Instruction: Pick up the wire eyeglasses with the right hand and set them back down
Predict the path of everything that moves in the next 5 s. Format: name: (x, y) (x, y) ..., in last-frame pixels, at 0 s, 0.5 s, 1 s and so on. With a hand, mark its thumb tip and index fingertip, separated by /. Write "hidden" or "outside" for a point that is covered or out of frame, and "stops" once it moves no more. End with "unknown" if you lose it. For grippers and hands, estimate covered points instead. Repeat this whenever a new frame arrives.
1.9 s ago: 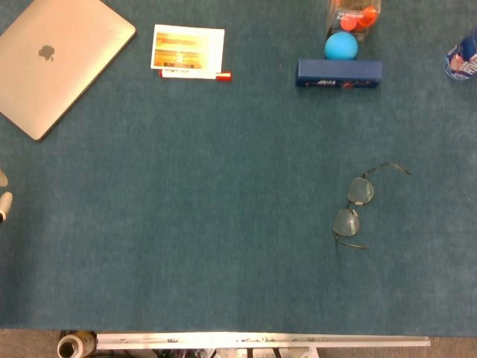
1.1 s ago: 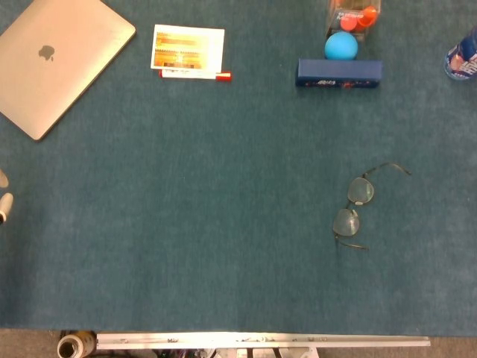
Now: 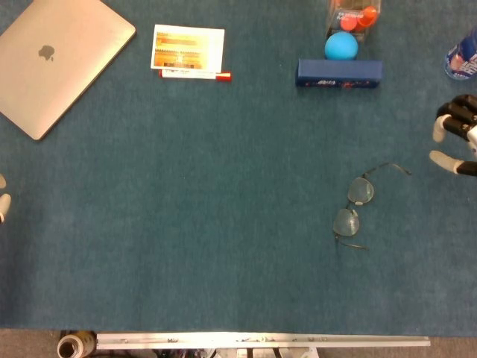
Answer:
right robot hand: (432, 155)/(438, 139) (415, 152)/(420, 136) (394, 160)/(398, 145) (396, 156)/(401, 147) (392, 158)/(397, 151) (381, 167)/(386, 159) (373, 176)/(377, 168) (366, 185)/(369, 177) (361, 192)/(364, 184) (361, 195)/(364, 187) (358, 199)/(361, 190)

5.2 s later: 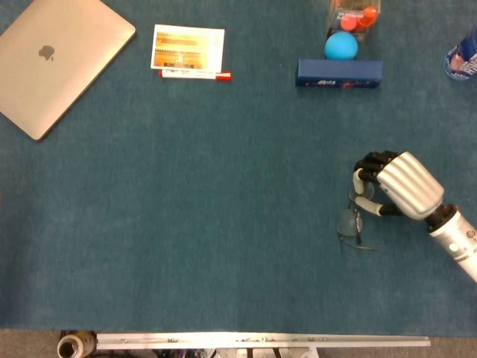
right robot hand: (357, 200)/(360, 192) (359, 202)/(361, 193) (356, 198)/(359, 190) (344, 207)/(349, 200) (342, 225)/(347, 219) (341, 249)/(343, 245) (351, 252)/(353, 248) (356, 248)/(358, 244) (362, 236)/(364, 233) (367, 221)/(369, 218) (367, 206)/(369, 201)

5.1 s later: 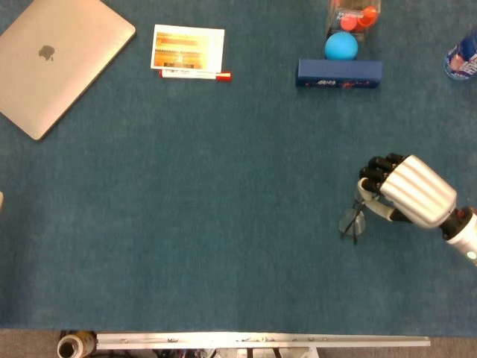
right robot hand: (367, 203)/(369, 198) (368, 196)/(370, 191) (367, 195)/(368, 190) (369, 195)/(370, 190) (368, 197)/(369, 193) (362, 194)/(364, 190) (359, 191)/(361, 186) (360, 191)/(361, 187) (368, 187)/(370, 183) (376, 183)/(379, 178) outside

